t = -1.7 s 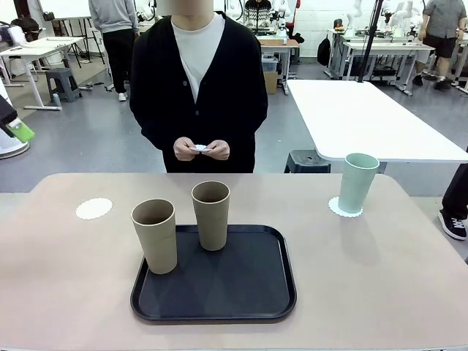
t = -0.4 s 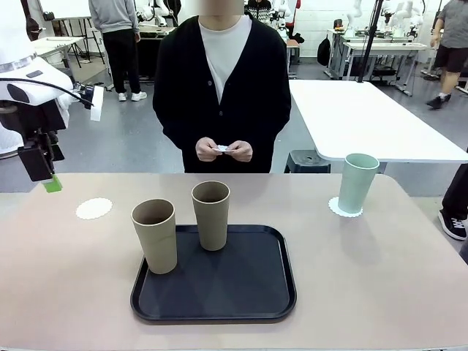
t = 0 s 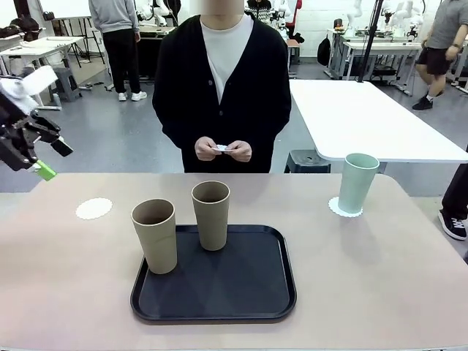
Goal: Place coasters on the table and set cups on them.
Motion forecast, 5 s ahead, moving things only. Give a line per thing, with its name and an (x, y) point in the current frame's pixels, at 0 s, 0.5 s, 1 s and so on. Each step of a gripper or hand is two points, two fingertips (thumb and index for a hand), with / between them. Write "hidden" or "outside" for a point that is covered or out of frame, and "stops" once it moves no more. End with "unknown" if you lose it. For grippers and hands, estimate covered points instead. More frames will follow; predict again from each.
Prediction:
robot's left gripper: (53, 178)/(70, 156) (79, 201)/(96, 173) (92, 218)/(106, 193) (93, 220)/(108, 196) (93, 220)/(108, 196) (98, 223)/(116, 197) (102, 236)/(123, 210) (116, 241)/(135, 214) (130, 241)/(150, 215) (140, 246)/(160, 221) (147, 251)/(168, 226)

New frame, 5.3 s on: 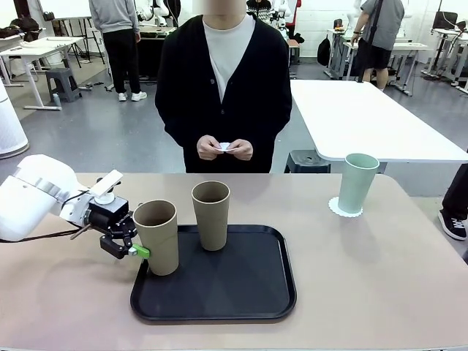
tall brown cup: (158, 237) (134, 204) (110, 172) (86, 139) (86, 141) (73, 136) (49, 127) (47, 129) (55, 133) (69, 141) (78, 157)
robot's left gripper: (150, 256)/(172, 230) (155, 259)/(176, 237) (146, 243)/(168, 222) (88, 168)/(116, 143) (90, 172)/(116, 148) (77, 157)/(98, 136) (51, 141)/(63, 125) (54, 142)/(60, 128) (55, 142)/(61, 128) (80, 155)/(86, 143) (84, 169)/(90, 157)

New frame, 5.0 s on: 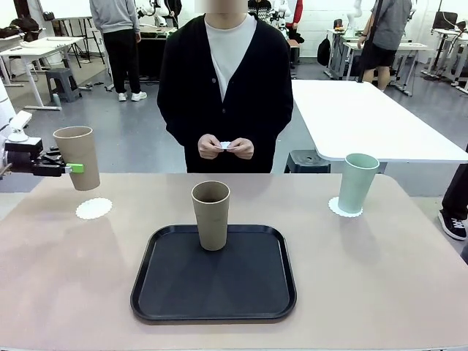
tall brown cup: (78, 157) (77, 170) (79, 177) (82, 181) (84, 184) stops
robot's left gripper: (84, 169)/(90, 157) (80, 183)/(89, 171) (82, 189)/(92, 176) (85, 193)/(95, 180) (86, 195)/(96, 181) (85, 198)/(97, 183) (84, 199)/(96, 183) (82, 205)/(95, 188) (78, 210)/(91, 193) (65, 205)/(78, 187) (44, 192)/(54, 173)

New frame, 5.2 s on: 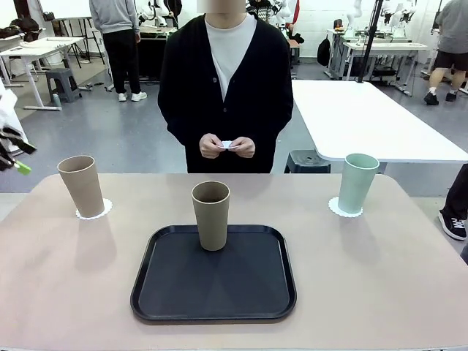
white scalloped coaster: (227, 145) (227, 145) (226, 145) (226, 145) (227, 146) (227, 146) (227, 146) (227, 146) (227, 146) (225, 170) (222, 203)
hand on the left: (222, 145)/(224, 150) (222, 145)/(224, 149) (221, 145)/(224, 150) (221, 145)/(224, 151) (221, 146)/(224, 151) (221, 146)/(224, 151) (221, 146)/(224, 151) (222, 146)/(224, 151) (220, 146)/(224, 150) (214, 166)/(216, 171) (213, 187)/(209, 193)
hand on the right: (231, 145)/(229, 150) (230, 145)/(228, 150) (230, 145)/(228, 150) (230, 145)/(227, 151) (230, 146)/(227, 151) (230, 146)/(228, 151) (230, 146)/(228, 151) (230, 146)/(228, 151) (233, 145)/(230, 150) (230, 138)/(226, 147) (223, 131)/(216, 144)
robot's left gripper: (30, 173)/(37, 154) (19, 160)/(14, 142) (15, 172)/(14, 156) (14, 173)/(13, 157) (4, 167)/(5, 170) outside outside outside stops

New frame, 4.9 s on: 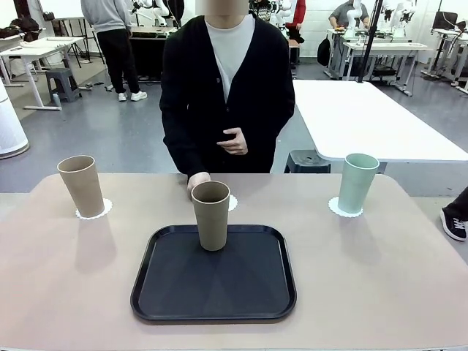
hand on the left: (209, 195)/(205, 200) (229, 159)/(226, 163) (218, 153)/(222, 162) (214, 153)/(219, 163) (215, 153)/(220, 163) (217, 154)/(222, 162) (214, 155)/(219, 163) (219, 157)/(225, 166) (216, 169)/(216, 179) outside outside
hand on the right: (224, 132)/(217, 143) (222, 130)/(214, 145) (205, 143)/(206, 153) (202, 143)/(203, 153) (203, 143)/(203, 154) (205, 144)/(206, 154) (203, 146)/(203, 155) (214, 149)/(215, 159) (240, 166)/(243, 177) outside outside
robot's right gripper: outside outside outside outside (350, 120)/(345, 131) (304, 175)/(296, 198) (301, 179)/(295, 200) (293, 164)/(289, 189) (270, 146)/(266, 175) (258, 192)/(255, 215) (245, 193)/(244, 216)

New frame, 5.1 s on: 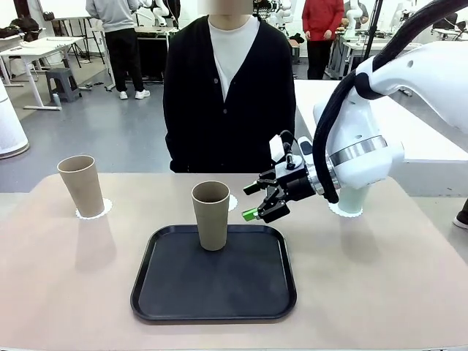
tall brown cup: (211, 215) (211, 215) (211, 215) (211, 215) (211, 215) (211, 215) (211, 214) (209, 214) (208, 179) (208, 145) (205, 134)
robot's right gripper: (245, 194)/(244, 217) (246, 194)/(245, 217) (244, 200)/(243, 222) (241, 206)/(239, 227) (227, 209)/(225, 230) (220, 210)/(218, 232) (211, 212)/(209, 234) (200, 221)/(199, 229) (203, 211)/(201, 229) (202, 154)/(200, 169) (199, 145)/(197, 160)

